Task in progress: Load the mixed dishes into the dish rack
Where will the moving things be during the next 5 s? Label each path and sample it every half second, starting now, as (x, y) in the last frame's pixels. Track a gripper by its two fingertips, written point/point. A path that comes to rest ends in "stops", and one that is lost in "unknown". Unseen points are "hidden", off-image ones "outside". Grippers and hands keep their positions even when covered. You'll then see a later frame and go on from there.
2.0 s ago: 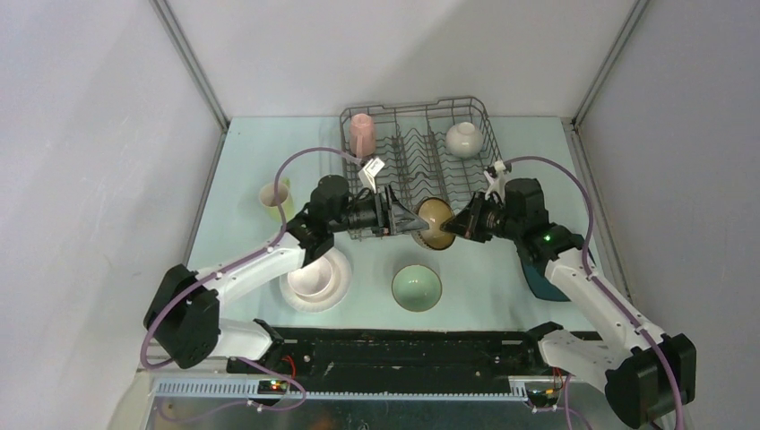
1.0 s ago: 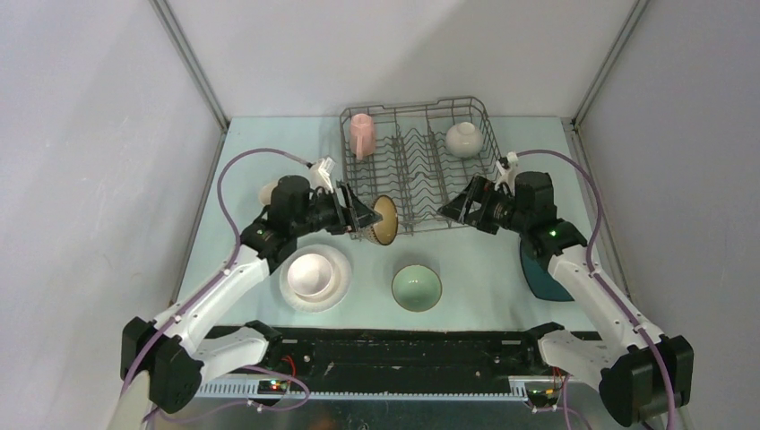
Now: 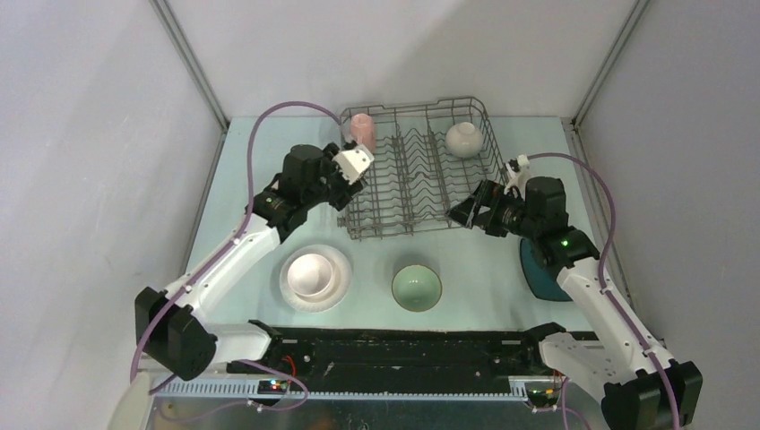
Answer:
robot's left gripper: (339, 166)/(355, 187) (361, 145)/(367, 169) (374, 145)/(376, 168) (370, 150)/(371, 172) (373, 145)/(374, 166) (377, 151)/(377, 172) (377, 153)/(376, 182) (373, 139)/(379, 172) (325, 151)/(361, 157) (325, 204)/(353, 199) (351, 240)/(375, 243)
robot's right gripper: (447, 212)/(471, 218) (451, 214)/(474, 221) (453, 214)/(477, 221) (455, 213)/(479, 221) (454, 213)/(477, 221) (455, 213)/(478, 221) (456, 213)/(479, 221) (458, 216)/(482, 225) (486, 224)/(513, 241) (509, 238)/(537, 259) (514, 250)/(540, 265)

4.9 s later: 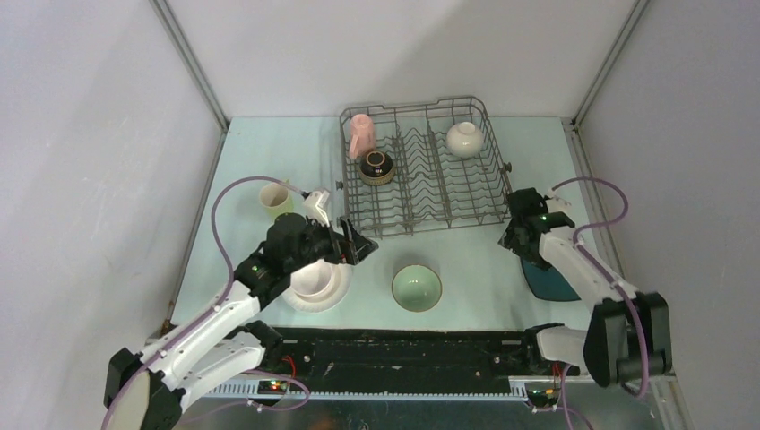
teal square plate: (555, 268) (555, 268) (547, 267) (530, 265) (512, 263) (489, 271) (483, 278) (482, 277) (482, 277) (472, 277) (464, 278)
robot's left gripper: (352, 240)/(376, 243) (346, 239)/(369, 244) (351, 238)/(372, 244) (351, 240)/(372, 245) (361, 248)/(383, 254) (413, 253)/(436, 267) (439, 260)/(463, 272) (446, 261)/(469, 272) (449, 267)/(474, 276) (443, 269)/(469, 278) (434, 268)/(460, 277)
robot's right gripper: (513, 248)/(540, 263) (506, 245)/(533, 248) (525, 255)/(544, 253) (530, 251)/(530, 251) (496, 238)/(496, 238) (468, 237)/(468, 237) (472, 230)/(473, 231) (497, 252)/(523, 274) (500, 263)/(524, 286) (483, 263)/(505, 282) (470, 275)/(494, 291)

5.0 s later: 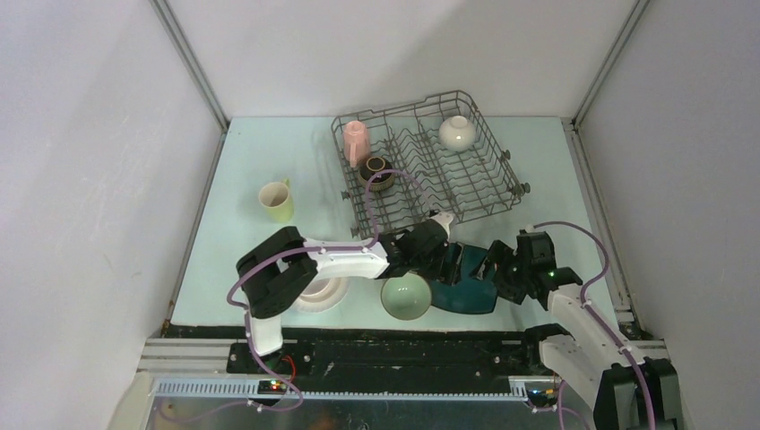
teal square plate: (463, 278) (460, 277) (453, 274) (449, 271) (445, 268) (449, 268) (457, 273) (468, 272) (471, 271) (471, 262) (461, 231)
robot's left gripper: (433, 268)/(459, 277) (411, 262)/(439, 270) (411, 258)/(434, 262) (416, 259)/(424, 260) (417, 253)/(421, 253) (420, 255)/(424, 255) (427, 265)/(433, 266) (431, 249)/(441, 253) (359, 217)/(377, 220) (344, 225)/(363, 226) (338, 223)/(357, 223)
robot's right gripper: (470, 276)/(494, 291) (466, 278)/(490, 291) (463, 274)/(484, 285) (462, 276)/(478, 283) (472, 283)/(472, 283) (476, 279)/(477, 279) (488, 279)/(488, 279) (498, 276)/(498, 276) (501, 274)/(501, 274) (502, 264)/(502, 264) (495, 236)/(495, 236)

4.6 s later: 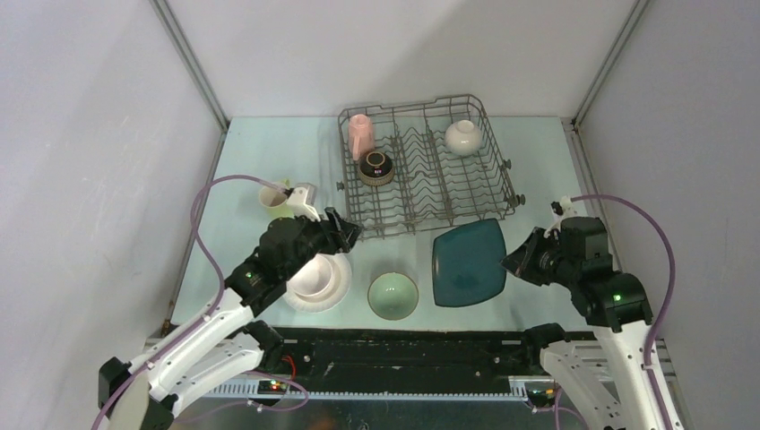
teal square plate: (469, 263) (458, 218) (446, 173) (435, 128) (431, 126) (420, 129) (414, 131) (419, 132) stops
robot's left gripper: (342, 224)/(361, 224) (335, 222)/(355, 223) (330, 224)/(349, 223) (323, 222)/(343, 221) (323, 224)/(343, 223) (326, 230)/(347, 228) (327, 230)/(347, 228) (327, 230)/(347, 228) (325, 229)/(349, 226) (317, 236)/(346, 232) (341, 260)/(367, 260)
robot's right gripper: (501, 262)/(501, 262) (493, 220)/(493, 220) (477, 167)/(477, 167) (464, 121)/(464, 121) (454, 115)/(454, 115) (440, 122)/(440, 122) (429, 115)/(430, 115) (428, 114)/(442, 114) (424, 109)/(454, 110) (440, 112)/(474, 114) (438, 185)/(472, 183)

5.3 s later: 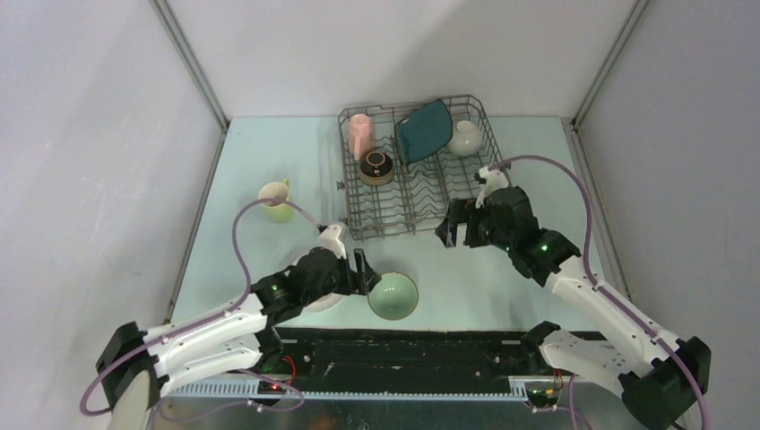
pale green bowl: (393, 296) (394, 294) (395, 284) (391, 263) (393, 258) (416, 236) (461, 184) (476, 181) hidden hidden hidden
robot's left gripper: (356, 273)/(379, 276) (368, 282)/(382, 284) (375, 270)/(375, 270) (374, 254)/(374, 254) (379, 249)/(379, 249) (372, 245)/(384, 247) (354, 244)/(372, 246) (343, 244)/(363, 246) (340, 236)/(361, 237) stops
robot's right gripper: (438, 230)/(469, 226) (433, 259)/(461, 254) (421, 272)/(442, 269) (405, 267)/(416, 269) (404, 258)/(410, 261) (424, 236)/(434, 240) (461, 182)/(487, 184) (460, 180)/(484, 168) (462, 166)/(476, 145) (464, 172)/(475, 151) (466, 167)/(484, 143)

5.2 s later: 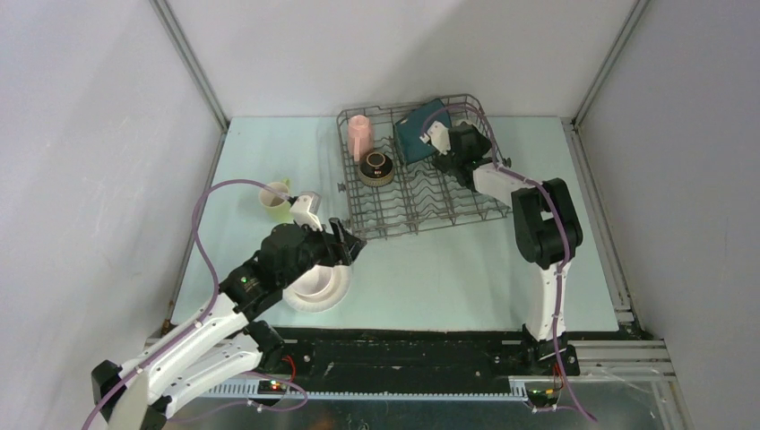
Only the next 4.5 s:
white bowl: (310, 274) (310, 274) (310, 274) (310, 274) (310, 274) (311, 274) (314, 273) (314, 264) (330, 249) (355, 234)
robot's left gripper: (341, 238)/(364, 239) (343, 240)/(366, 242) (328, 242)/(353, 240) (290, 247)/(318, 233) (276, 272)/(298, 256) (286, 281)/(299, 272) (292, 283)/(300, 277) (294, 278)/(294, 278) (310, 252)/(310, 252) (351, 232)/(351, 232)
robot's right gripper: (462, 166)/(481, 142) (450, 168)/(473, 146) (438, 150)/(469, 130) (461, 158)/(499, 151) (453, 204)/(488, 199) (451, 209)/(484, 204) (450, 209)/(484, 204) (448, 210)/(481, 205) (439, 217)/(467, 210) (413, 243)/(431, 232)

